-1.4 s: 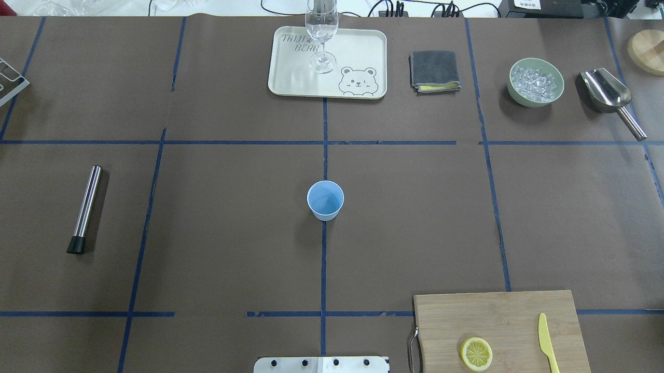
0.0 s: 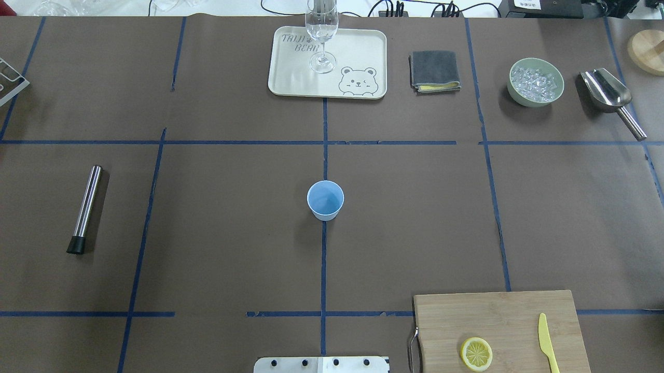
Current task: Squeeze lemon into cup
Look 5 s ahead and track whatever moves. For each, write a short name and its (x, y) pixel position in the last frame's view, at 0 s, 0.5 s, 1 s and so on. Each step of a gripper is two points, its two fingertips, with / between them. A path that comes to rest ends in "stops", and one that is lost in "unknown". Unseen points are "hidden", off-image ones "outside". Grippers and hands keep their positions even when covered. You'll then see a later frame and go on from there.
robot's right gripper: outside (622, 193)/(656, 189) (522, 256)/(561, 248) (468, 316)/(510, 308) (459, 343)/(501, 335) (458, 352)/(500, 344) (458, 353)/(499, 345) (461, 351)/(494, 345) (461, 350)/(491, 345) (462, 349)/(484, 345) (464, 346)/(484, 342)

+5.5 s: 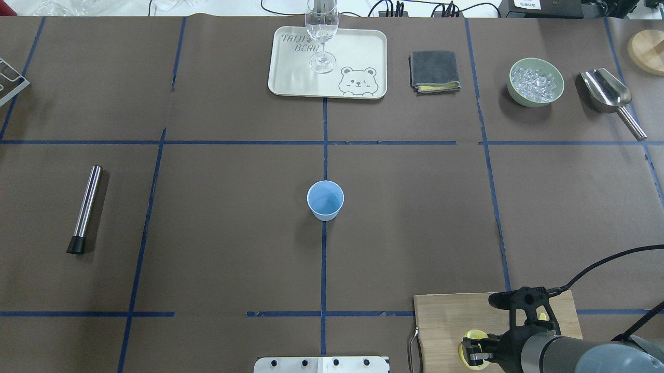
lemon slice: (476, 345) (480, 329) (480, 322) (455, 307) (409, 265) (364, 224) (332, 201) (325, 202) stops
lemon slice: (477, 346) (487, 324) (484, 307) hidden hidden (480, 304) hidden hidden hidden (480, 304) (480, 304)
robot's left gripper: outside outside outside outside outside outside outside outside outside outside outside/(5, 176)
robot's right gripper: (466, 343)/(488, 339) (466, 327)/(488, 325) (469, 316)/(491, 314) (448, 308)/(470, 307) (395, 261)/(420, 262) (340, 197)/(365, 200) (314, 185)/(339, 188) (311, 192)/(339, 195) (307, 190)/(342, 195) (339, 182)/(381, 186) (441, 170)/(482, 166)

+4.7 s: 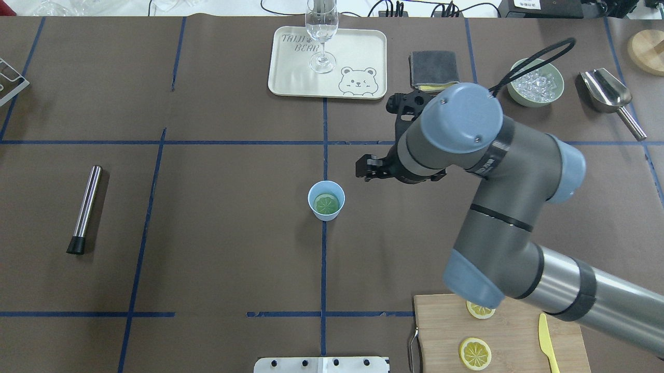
steel muddler with black tip: (86, 209) (86, 209) (86, 209) (86, 209) (88, 208) (132, 186) (177, 164) (246, 153) (300, 141) (316, 141) (318, 154)
robot's left gripper: outside (0, 169)/(33, 179) (58, 185)/(92, 191) (71, 193)/(102, 198) (85, 196)/(101, 198) (90, 174)/(102, 177) (135, 143)/(148, 146) (247, 136)/(260, 138) (305, 118)/(318, 120) (312, 127)/(326, 130) (314, 138)/(327, 141)
robot's right gripper: (369, 178)/(411, 180) (478, 166)/(519, 160) (538, 169)/(579, 158) (546, 175)/(586, 165) (548, 175)/(587, 165) (548, 174)/(588, 164) (559, 173)/(599, 164) (582, 174)/(621, 165) (599, 172)/(638, 163) (604, 175)/(642, 167) (605, 177)/(643, 168)

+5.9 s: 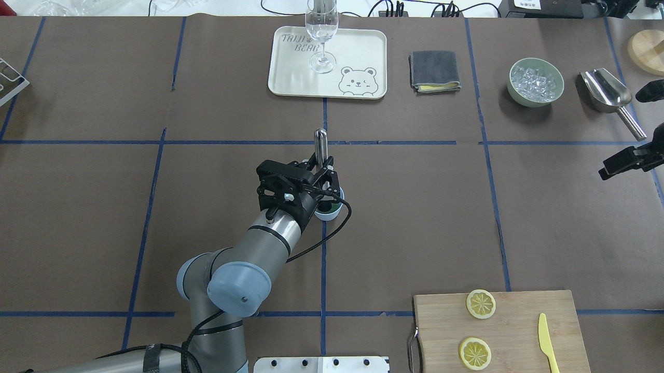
steel muddler with black tip: (324, 170) (329, 153) (324, 128) (247, 156) (152, 180) (101, 190) (82, 202) (83, 204) (85, 205) stops
robot's left gripper: (319, 156)/(331, 159) (329, 137)/(342, 142) (322, 112)/(336, 118) (248, 145)/(258, 151) (155, 165)/(166, 169) (93, 175)/(105, 178) (84, 190)/(96, 191) (83, 193)/(96, 193) (85, 192)/(97, 193) stops

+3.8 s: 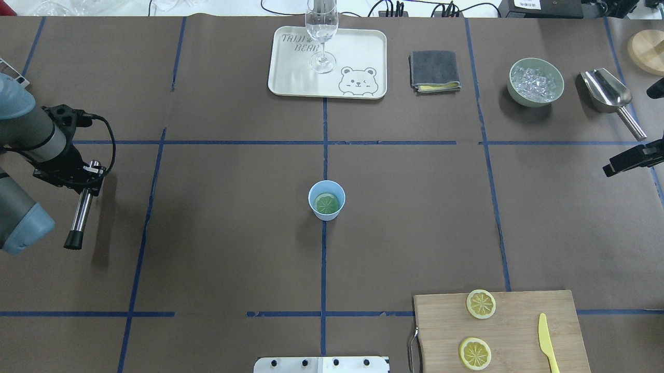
robot's left gripper: (84, 192)/(97, 193) (86, 191)/(98, 192) (88, 192)/(100, 193) (91, 193)/(103, 194) (92, 194)/(104, 195) (87, 193)/(109, 195) (84, 182)/(110, 185) outside/(17, 140) outside outside outside
robot's right gripper: (607, 172)/(645, 163) (607, 172)/(644, 163) (607, 172)/(644, 163) (607, 171)/(645, 162) (610, 170)/(647, 160) (611, 171)/(648, 161) (615, 168)/(652, 159) (659, 158)/outside outside outside outside

